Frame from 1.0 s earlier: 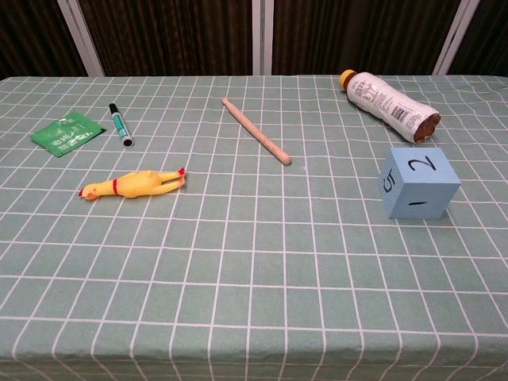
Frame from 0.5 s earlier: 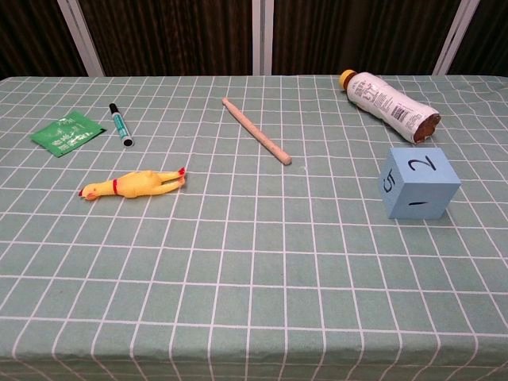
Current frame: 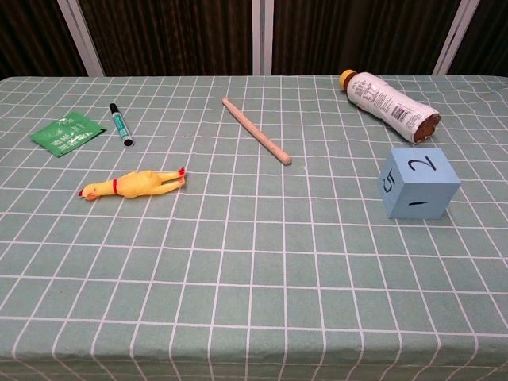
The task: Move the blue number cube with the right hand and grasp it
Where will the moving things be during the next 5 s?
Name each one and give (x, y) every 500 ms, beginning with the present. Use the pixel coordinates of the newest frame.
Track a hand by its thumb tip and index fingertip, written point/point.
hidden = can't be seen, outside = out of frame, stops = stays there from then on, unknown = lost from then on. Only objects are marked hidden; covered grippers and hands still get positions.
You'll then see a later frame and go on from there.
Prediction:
blue number cube: (418, 183) (418, 183) (415, 182) (400, 179) (380, 177) (364, 174) (352, 174) (349, 173) (362, 179) (366, 183) (362, 186)
right robot hand: outside outside (506, 199)/(441, 156) (496, 192)/(419, 149) (464, 179)/(383, 143) (427, 165)/(347, 144) (408, 172)/(326, 157) (395, 167)/(320, 162) (402, 170)/(333, 174) (405, 173)/(340, 183) (418, 142)/(329, 121)

